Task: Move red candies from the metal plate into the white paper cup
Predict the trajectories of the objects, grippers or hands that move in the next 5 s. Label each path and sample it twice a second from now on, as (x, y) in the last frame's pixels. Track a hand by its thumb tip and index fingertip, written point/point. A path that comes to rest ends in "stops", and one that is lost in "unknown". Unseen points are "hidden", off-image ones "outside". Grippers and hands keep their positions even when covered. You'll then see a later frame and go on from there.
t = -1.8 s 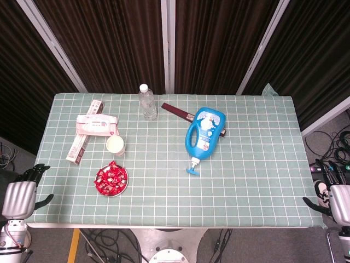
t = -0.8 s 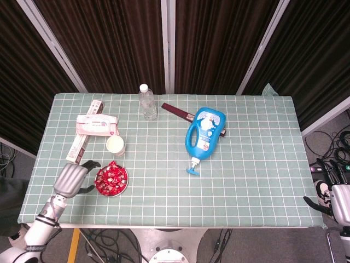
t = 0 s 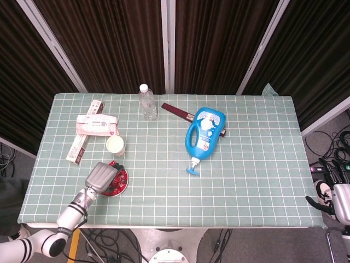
red wrapped candy: (115, 175) hidden (116, 178) (115, 164) (118, 151) (120, 141) (118, 144) (118, 147) stops
left robot hand: (114, 187)/(124, 168) (115, 186)/(122, 170) (115, 183)/(120, 173) (113, 168)/(118, 159) (116, 155)/(120, 146) (118, 145)/(122, 136) (116, 145)/(120, 134) (104, 160)/(109, 142) (101, 182)/(108, 162) (103, 185)/(109, 168) (104, 183)/(108, 170)
right robot hand: (306, 197)/(319, 159) (307, 198)/(320, 159) (307, 198)/(320, 159) (307, 198)/(322, 160) (310, 198)/(325, 160) (312, 198)/(327, 159) (311, 198)/(326, 159) stops

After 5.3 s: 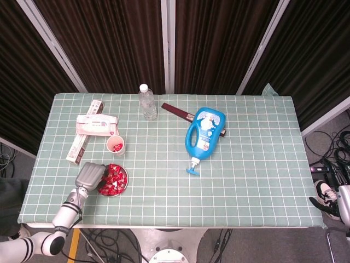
red wrapped candy: (104, 178) hidden (116, 158) (120, 145) stops
left robot hand: (104, 182)/(108, 172) (109, 180)/(112, 173) (118, 159)/(120, 152) (124, 145)/(125, 138) (119, 144)/(121, 136) (116, 144)/(120, 133) (109, 160)/(115, 143) (107, 187)/(114, 168) (113, 190)/(121, 173) (115, 189)/(122, 176) (114, 185)/(119, 176)
right robot hand: (310, 198)/(324, 159) (310, 198)/(324, 159) (312, 199)/(327, 161) (314, 199)/(331, 162) (314, 199)/(331, 161) (315, 199)/(332, 161) (313, 198)/(330, 160) (311, 198)/(326, 160) stops

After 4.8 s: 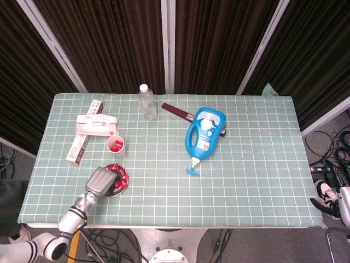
red wrapped candy: (118, 184) (115, 180) (111, 168) (114, 149) (114, 143) (115, 146) stops
red wrapped candy: hidden hidden (102, 174) hidden (108, 144) (109, 145) (105, 145) (103, 159) (103, 162) stops
left robot hand: (115, 187)/(120, 178) (112, 183)/(117, 174) (108, 171)/(112, 161) (110, 152)/(113, 144) (108, 147)/(111, 139) (108, 147)/(110, 139) (108, 149)/(109, 139) (109, 150)/(110, 137) (101, 162)/(103, 149) (101, 167)/(103, 156) (102, 165)/(105, 157)
right robot hand: (311, 199)/(325, 161) (310, 198)/(323, 159) (310, 199)/(324, 160) (312, 199)/(328, 161) (313, 199)/(329, 161) (314, 199)/(331, 162) stops

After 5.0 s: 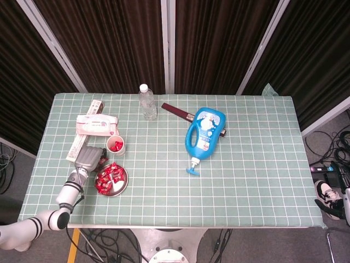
red wrapped candy: (103, 162) (102, 159) (98, 148) (111, 143) (117, 144) stops
red wrapped candy: (107, 180) (107, 180) (107, 180) (107, 180) (107, 180) (107, 180) (107, 180) (108, 180) (108, 180) (107, 178) (109, 164)
left robot hand: (102, 165)/(105, 157) (102, 162)/(104, 156) (100, 151)/(101, 144) (113, 147)/(114, 139) (111, 147)/(115, 132) (99, 170)/(102, 155) (103, 188)/(108, 169) (108, 186)/(114, 170) (107, 185)/(110, 174) (108, 182)/(111, 172) (112, 167)/(114, 158)
right robot hand: (315, 200)/(332, 162) (315, 199)/(331, 162) (314, 199)/(330, 161) (316, 199)/(332, 161) (314, 199)/(330, 160) (311, 198)/(325, 160) stops

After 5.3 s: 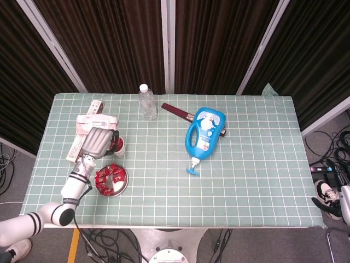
red wrapped candy: (100, 180) (100, 180) (100, 180) (100, 180) (100, 179) (102, 178) (102, 175) (108, 160) (119, 143) (119, 140) (116, 142)
left robot hand: (116, 147)/(118, 139) (116, 144)/(120, 134) (104, 151)/(109, 138) (100, 167)/(105, 152) (103, 183)/(108, 166) (103, 182)/(107, 168) (103, 178)/(106, 169) (111, 163)/(113, 155) (122, 146)/(124, 138) (122, 144)/(123, 135) (119, 143)/(122, 133)

